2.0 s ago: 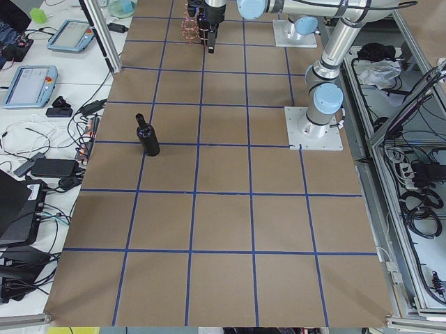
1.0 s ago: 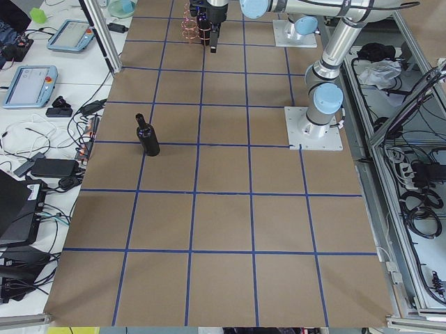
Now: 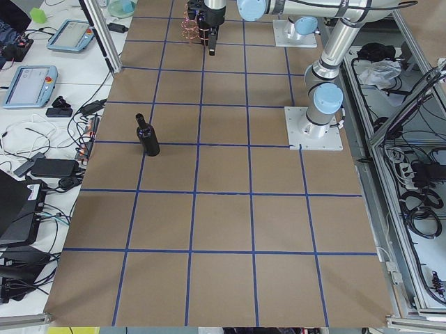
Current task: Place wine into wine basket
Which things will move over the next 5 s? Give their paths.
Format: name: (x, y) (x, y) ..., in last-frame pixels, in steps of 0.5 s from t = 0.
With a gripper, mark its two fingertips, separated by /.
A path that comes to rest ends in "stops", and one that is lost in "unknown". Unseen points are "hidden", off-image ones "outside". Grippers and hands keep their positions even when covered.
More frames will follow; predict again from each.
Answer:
dark wine bottle: (148, 138) (148, 138) (148, 138) (148, 138) (148, 138) (148, 138) (148, 138) (148, 136) (148, 133) (153, 123) (168, 95)
robot's left gripper: (212, 55)/(214, 41) (198, 70)/(202, 54) (176, 92)/(182, 75) (156, 111)/(162, 93) (146, 128)/(152, 111) (143, 129)/(149, 112) (140, 130)/(146, 113) (139, 130)/(145, 114) (144, 126)/(145, 120) (145, 112)/(147, 106) (166, 76)/(167, 70)

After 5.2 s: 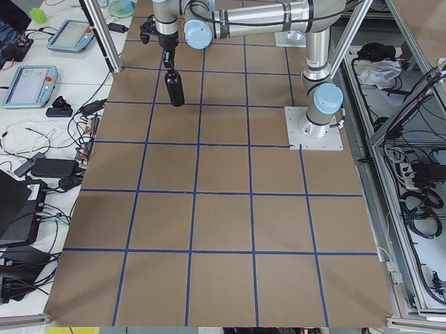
dark wine bottle: (174, 86) (193, 71) (207, 61) stops
robot's left gripper: (177, 66)/(178, 61) (199, 48)/(199, 43) (208, 46)/(209, 41) (208, 46)/(209, 42) (208, 47)/(210, 38) (205, 40)/(207, 27) (191, 40)/(189, 25) (183, 70)/(183, 55) (188, 82)/(188, 66) (192, 83)/(192, 68) (197, 83)/(197, 68)
robot's right gripper: outside outside outside outside outside outside outside (211, 14)/(212, 4) (208, 38)/(209, 26) (208, 44)/(209, 33) (207, 48)/(208, 37)

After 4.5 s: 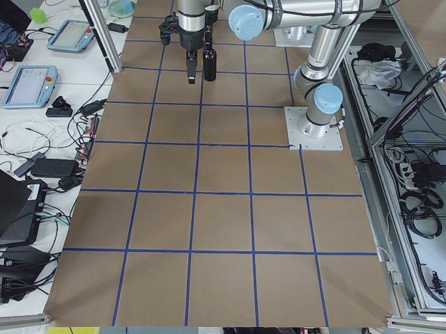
dark wine bottle: (210, 62) (210, 62) (210, 62) (211, 57) (214, 47) (217, 37) (219, 31) hidden hidden hidden hidden
robot's left gripper: (192, 83)/(192, 68) (197, 83)/(197, 68) (199, 82)/(199, 67) stops
robot's right gripper: (208, 44)/(209, 33) (207, 48)/(208, 37) (208, 48)/(209, 39) (209, 48)/(209, 42) (210, 48)/(210, 44) (211, 36)/(211, 32) outside outside outside outside outside

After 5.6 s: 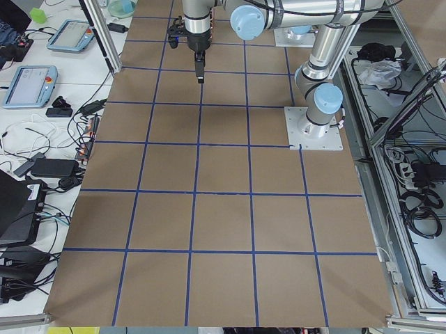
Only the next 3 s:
robot's left gripper: (201, 83)/(202, 67) (201, 78)/(202, 63) (201, 75)/(203, 60) (201, 74)/(203, 60) (202, 74)/(204, 60) (202, 74)/(202, 60) (204, 71)/(203, 57)

